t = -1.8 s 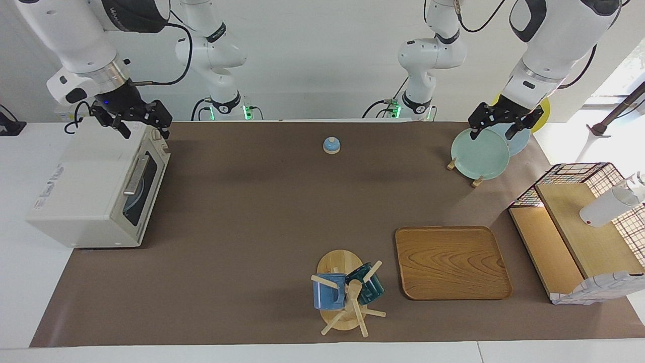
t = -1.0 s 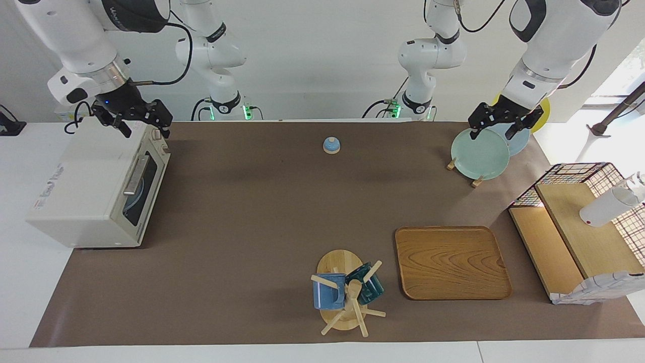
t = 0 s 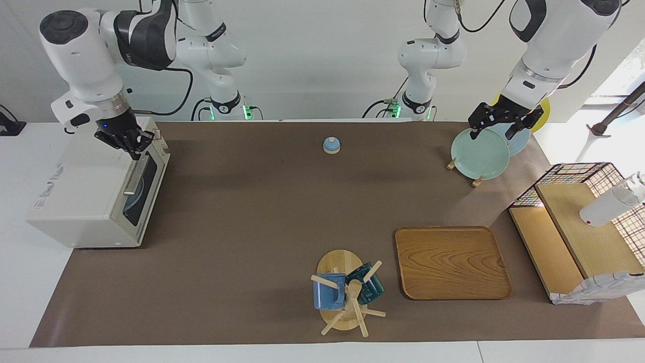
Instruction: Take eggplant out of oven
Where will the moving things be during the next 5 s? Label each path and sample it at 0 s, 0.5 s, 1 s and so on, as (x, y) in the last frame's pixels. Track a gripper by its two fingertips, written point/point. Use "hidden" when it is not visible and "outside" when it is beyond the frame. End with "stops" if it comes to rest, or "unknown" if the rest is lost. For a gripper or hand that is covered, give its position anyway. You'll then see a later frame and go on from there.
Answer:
toaster oven door: (144, 190) (144, 190) (144, 190) (146, 190) (162, 195) (167, 198) (172, 201) stops
light blue plate: (131, 191) (131, 191) (131, 191) (131, 191) (131, 191) (134, 191) (137, 192) (140, 193) stops
dark purple eggplant: hidden hidden hidden hidden (129, 189) (134, 189) (138, 189) (142, 190) (147, 192) stops
robot's left gripper: (475, 137)/(508, 136) (475, 137)/(508, 136) (475, 137)/(508, 136) (490, 142)/(497, 142) (496, 142)/(496, 142) (486, 142)/(507, 141) (482, 140)/(514, 139) (484, 142)/(510, 141) (496, 145)/(496, 145) (494, 145)/(497, 145) (482, 143)/(511, 142)
robot's right gripper: (136, 157)/(136, 157) (137, 170)/(138, 170) (133, 170)/(134, 170) (138, 172)/(138, 172) (184, 188)/(184, 188) (194, 198)/(194, 198) (200, 204)/(200, 204) (203, 207)/(203, 207) (194, 198)/(198, 198) (170, 190)/(186, 191) (171, 194)/(184, 194)

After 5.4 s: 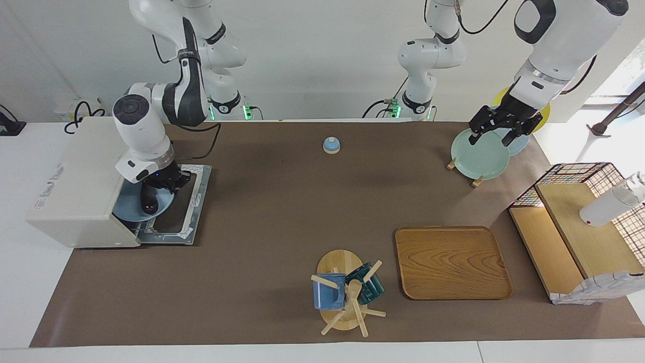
toaster oven door: (175, 204) (175, 204) (175, 204) (175, 204) (175, 204) (175, 204) (175, 204) (175, 204) (175, 204) (169, 199) (147, 190)
light blue plate: (143, 197) (210, 196) (297, 188) (331, 198) (333, 202) stops
dark purple eggplant: (149, 195) (207, 194) (286, 188) (321, 197) (337, 203) (331, 200) (331, 200) (331, 200) (333, 203) (336, 205) (376, 217)
robot's left gripper: (474, 142)/(504, 143) (461, 144)/(487, 148) (461, 142)/(487, 147) (467, 144)/(491, 147) (466, 144)/(491, 147) (447, 147)/(474, 151) (360, 175)/(387, 182) (321, 190)/(346, 197) (317, 193)/(341, 200) (328, 201)/(335, 203) (367, 208)/(376, 209)
robot's right gripper: (174, 193)/(175, 193) (237, 188)/(238, 188) (327, 185)/(327, 185) (358, 197)/(359, 197) (345, 198)/(357, 199) (255, 198)/(255, 199) (217, 207)/(217, 207) (208, 208)/(209, 208) (205, 206)/(205, 206) (196, 200)/(196, 200) (144, 181)/(145, 181)

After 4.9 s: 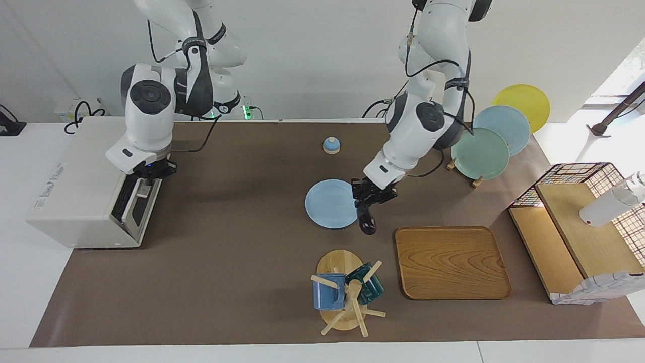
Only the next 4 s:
dark purple eggplant: (365, 214) (445, 240) (461, 264) (458, 271) (454, 269) stops
robot's left gripper: (357, 207)/(366, 208) (436, 230)/(444, 230) (453, 264)/(462, 263) (447, 264)/(455, 263) (442, 264)/(462, 261) (463, 243)/(491, 239) (492, 171)/(522, 166) (484, 126)/(514, 122) (479, 133)/(509, 129)
robot's right gripper: (149, 182)/(149, 182) (141, 169)/(142, 169) (149, 149)/(168, 147) (138, 147)/(174, 144) (136, 150)/(173, 148) (134, 150)/(171, 147) (134, 149)/(171, 146) (140, 148)/(177, 145) (140, 148)/(177, 145)

